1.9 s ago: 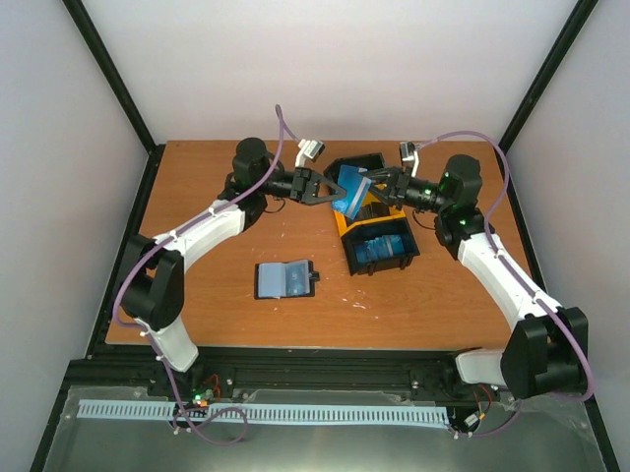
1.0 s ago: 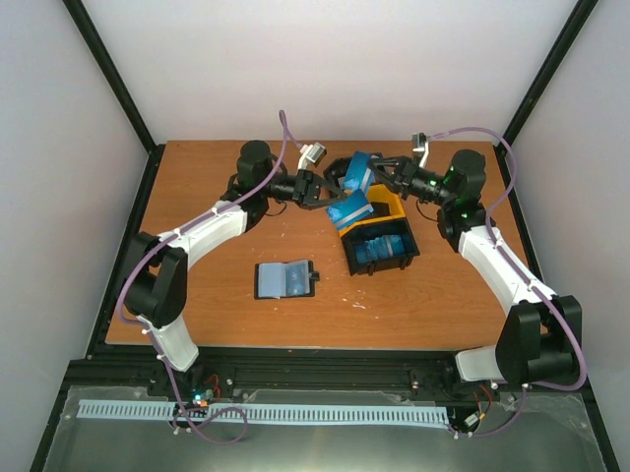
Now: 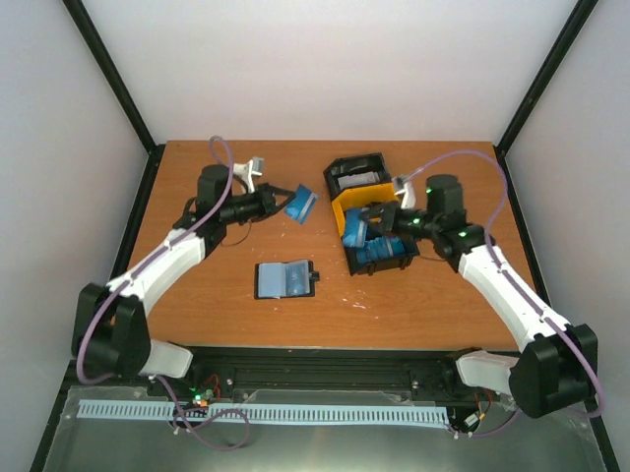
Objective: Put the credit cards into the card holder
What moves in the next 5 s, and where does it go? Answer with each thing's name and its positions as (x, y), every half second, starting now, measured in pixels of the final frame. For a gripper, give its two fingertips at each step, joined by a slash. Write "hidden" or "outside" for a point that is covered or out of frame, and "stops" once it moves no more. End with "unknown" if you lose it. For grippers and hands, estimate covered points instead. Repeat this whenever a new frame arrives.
blue credit card: (301, 204) (282, 235) (263, 266) (253, 280) stops
blue credit card: (355, 228) (329, 248) (303, 267) (294, 276) (292, 278) (288, 280) stops
robot's left gripper: (294, 195)/(294, 195) (256, 253)/(256, 253) (248, 271)/(248, 271) (243, 275)/(243, 275) stops
robot's right gripper: (360, 216)/(361, 216) (302, 271)/(303, 271) (289, 265)/(289, 266) (292, 266)/(293, 267) (292, 268)/(292, 268) (287, 268)/(287, 268) (281, 266)/(286, 269) (276, 266)/(288, 273) (272, 267)/(288, 275) (279, 268)/(297, 277) (279, 273)/(294, 280)

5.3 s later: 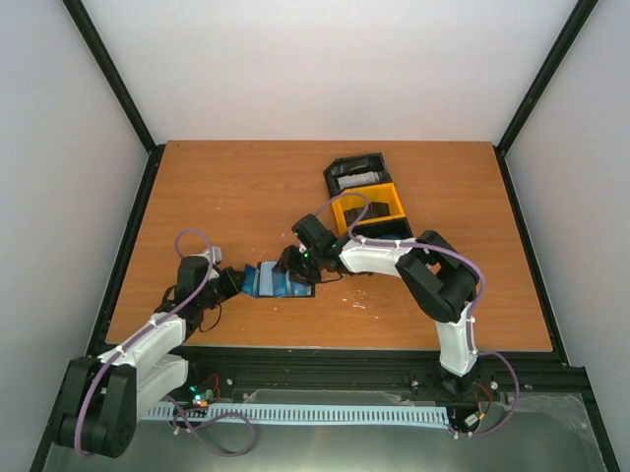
blue credit card: (252, 280) (252, 280) (252, 280) (252, 280) (252, 280) (252, 280) (252, 280) (252, 280) (253, 268) (255, 239) (257, 211)
robot's left gripper: (244, 275)/(244, 275) (245, 273)/(245, 273) (245, 274)/(245, 274) (245, 274)/(245, 274) (245, 274)/(245, 274) (245, 274)/(245, 274) (245, 274)/(245, 274) (245, 274)/(245, 274) (246, 273)/(246, 273) (242, 263)/(242, 263) (247, 204)/(247, 204)
robot's right gripper: (273, 271)/(289, 278) (283, 270)/(297, 272) (287, 296)/(302, 289) (282, 297)/(296, 286) (281, 300)/(296, 286) (280, 293)/(295, 282) (280, 290)/(300, 284) (272, 278)/(291, 280) (268, 275)/(285, 280) (279, 261)/(297, 265) (283, 210)/(301, 214)

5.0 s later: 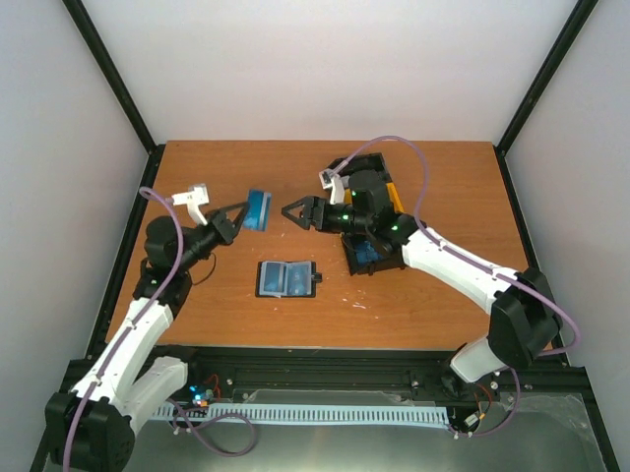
blue credit card: (257, 210) (268, 173) (272, 174) (282, 190) (286, 204) (285, 217) (283, 230) (281, 256) (279, 273) stops
robot's left gripper: (247, 205)/(247, 205) (255, 164)/(255, 164) (260, 169)/(261, 166) (269, 194)/(274, 199) (275, 204)/(275, 205) (278, 208)/(277, 208) (276, 215)/(276, 215) (275, 256)/(275, 256) (274, 274)/(275, 274) stops
robot's right gripper: (283, 211)/(301, 214) (278, 169)/(285, 175) (273, 172)/(273, 172) (286, 186)/(287, 186) (289, 201)/(289, 201) (288, 207)/(288, 207) (300, 223)/(312, 224) (304, 267)/(325, 265) (306, 279)/(321, 275) stops

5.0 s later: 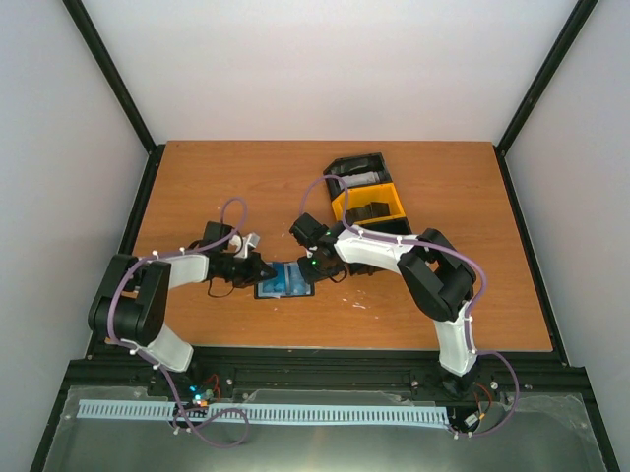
blue credit card: (281, 277) (279, 276) (283, 279) (285, 279) (289, 278) (289, 279) (291, 279) (294, 278) stops
robot's left gripper: (276, 275)/(276, 275) (273, 275)/(273, 275) (277, 277)/(277, 277) (278, 278)/(279, 277) (283, 278)/(288, 276) (279, 279)/(287, 274) (278, 279)/(285, 275) (284, 278)/(291, 274) (288, 278)/(295, 274) (276, 267)/(293, 260) (262, 279)/(272, 275)
robot's right gripper: (308, 278)/(320, 274) (307, 278)/(319, 275) (307, 279)/(319, 275) (308, 277)/(316, 275) (308, 275)/(323, 271) (310, 272)/(327, 267) (311, 285)/(325, 280) (306, 292)/(319, 288) (302, 288)/(315, 284) (312, 265)/(326, 261) (314, 265)/(329, 261)

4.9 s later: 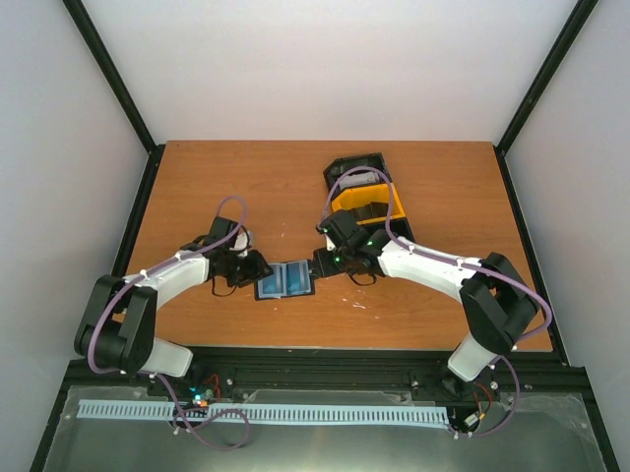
robot's left gripper: (262, 276)/(273, 272) (262, 281)/(273, 277) (272, 279)/(280, 275) (278, 281)/(287, 276) (277, 282)/(286, 276) (280, 282)/(286, 276) (278, 280)/(281, 278) (278, 275)/(278, 275) (273, 276)/(275, 275) (281, 278)/(288, 274) (283, 277)/(289, 273)
robot's right gripper: (314, 264)/(329, 260) (311, 272)/(325, 267) (311, 279)/(324, 274) (315, 282)/(327, 278) (298, 279)/(304, 277) (296, 282)/(297, 282) (294, 282)/(296, 281) (307, 266)/(311, 265) (307, 267)/(312, 266) (308, 270)/(313, 269) (300, 278)/(302, 278)

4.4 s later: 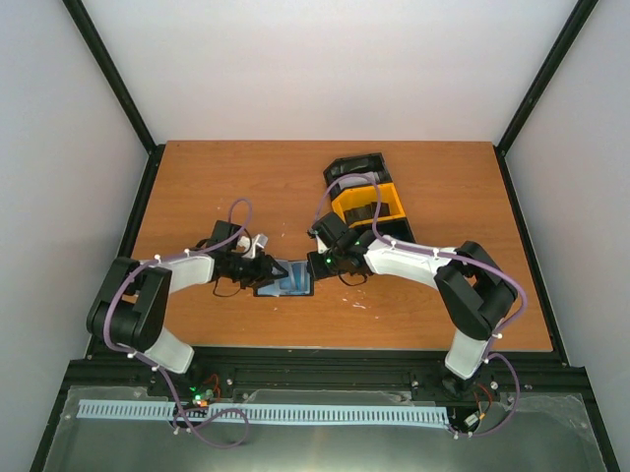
robot's left gripper: (280, 278)/(287, 274) (283, 278)/(289, 274) (283, 276)/(290, 272) (282, 277)/(289, 273) (286, 276)/(293, 271) (291, 278)/(297, 274) (285, 260)/(296, 255) (246, 233)/(274, 228) (234, 250)/(260, 242) (240, 242)/(266, 232) (243, 235)/(270, 227)
robot's right gripper: (308, 270)/(313, 269) (300, 276)/(302, 276) (292, 280)/(293, 280) (287, 281)/(288, 281) (295, 274)/(296, 274) (297, 274)/(298, 274) (336, 241)/(341, 240) (364, 216)/(385, 214) (369, 232)/(391, 229) (361, 200)/(381, 199) (354, 218)/(373, 213)

